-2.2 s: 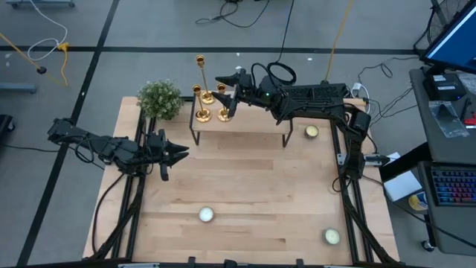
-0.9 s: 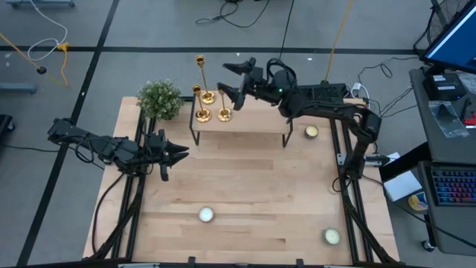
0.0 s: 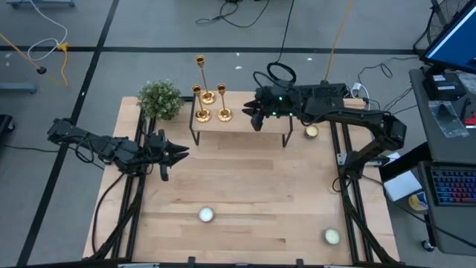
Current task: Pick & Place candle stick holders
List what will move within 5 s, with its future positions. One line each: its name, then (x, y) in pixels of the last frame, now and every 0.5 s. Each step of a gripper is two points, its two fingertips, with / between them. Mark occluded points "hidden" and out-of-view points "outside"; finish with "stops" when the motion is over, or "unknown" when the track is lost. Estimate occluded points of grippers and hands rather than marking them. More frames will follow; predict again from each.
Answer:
robot's left gripper: (189, 149)/(190, 153) (188, 143)/(188, 147) (194, 131)/(195, 134) (226, 124)/(229, 128) (238, 128)/(241, 132) (235, 122)/(239, 124) (235, 120)/(239, 122) (232, 118)/(236, 120) (229, 117)/(234, 118) (227, 118)/(231, 119) (224, 117)/(229, 119)
robot's right gripper: (242, 109)/(244, 105) (246, 106)/(246, 106) (275, 97)/(275, 97) (280, 97)/(280, 97) (280, 98)/(280, 98) (278, 102)/(278, 102) stops

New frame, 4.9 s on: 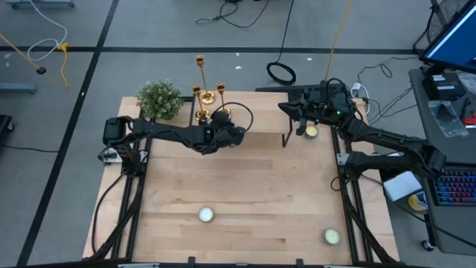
robot's left gripper: (226, 117)/(230, 119) (223, 118)/(227, 119) (231, 125)/(235, 126) (238, 124)/(242, 125) (247, 134)/(251, 136) (264, 132)/(268, 135) (245, 110)/(254, 120) (220, 88)/(231, 98) (219, 84)/(231, 93) (212, 79)/(224, 89) (216, 80)/(227, 92)

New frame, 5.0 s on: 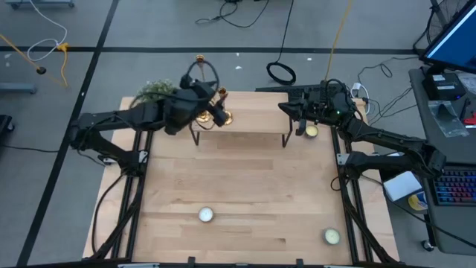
robot's left gripper: (216, 80)/(227, 92) (214, 94)/(226, 102) (219, 102)/(232, 109) (222, 105)/(235, 111) (224, 105)/(236, 110) (224, 104)/(236, 108) (228, 107)/(232, 108) (228, 108)/(228, 108) (229, 110)/(229, 110) (242, 114)/(242, 114) (243, 115)/(243, 115)

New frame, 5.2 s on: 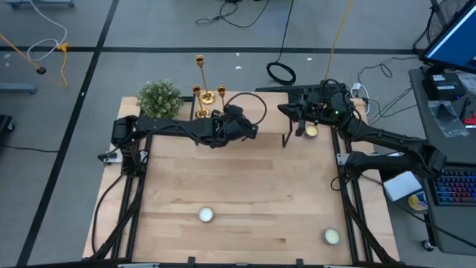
robot's left gripper: (242, 115)/(242, 115) (236, 114)/(236, 114) (232, 115)/(232, 115) (237, 122)/(237, 122) (245, 126)/(245, 126) (242, 118)/(242, 118) (239, 113)/(240, 113) (238, 112)/(238, 112) (235, 110)/(235, 110) (232, 110)/(232, 110) (231, 108)/(231, 108)

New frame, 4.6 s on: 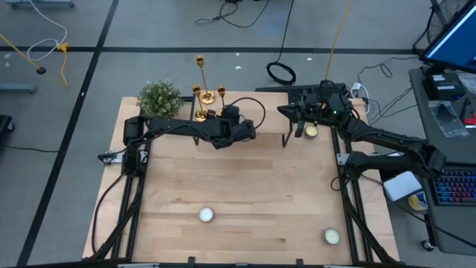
robot's left gripper: (232, 110)/(232, 110) (230, 108)/(230, 108) (228, 108)/(228, 108) (227, 106)/(227, 106) (227, 105)/(227, 105) (225, 106)/(225, 106) (227, 108)/(228, 108) (229, 113)/(233, 114) (238, 125)/(239, 126) (236, 166)/(237, 166) (216, 195)/(217, 195)

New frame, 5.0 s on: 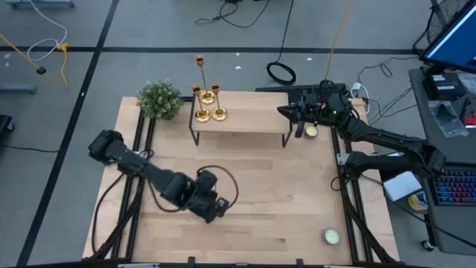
robot's left gripper: (216, 195)/(217, 195) (211, 211)/(213, 212) (210, 210)/(214, 212) (210, 210)/(213, 212) (202, 213)/(215, 217) (198, 216)/(216, 222) (199, 215)/(217, 222) (197, 212)/(215, 219) (200, 207)/(217, 215) (200, 206)/(218, 212) (198, 210)/(216, 216)

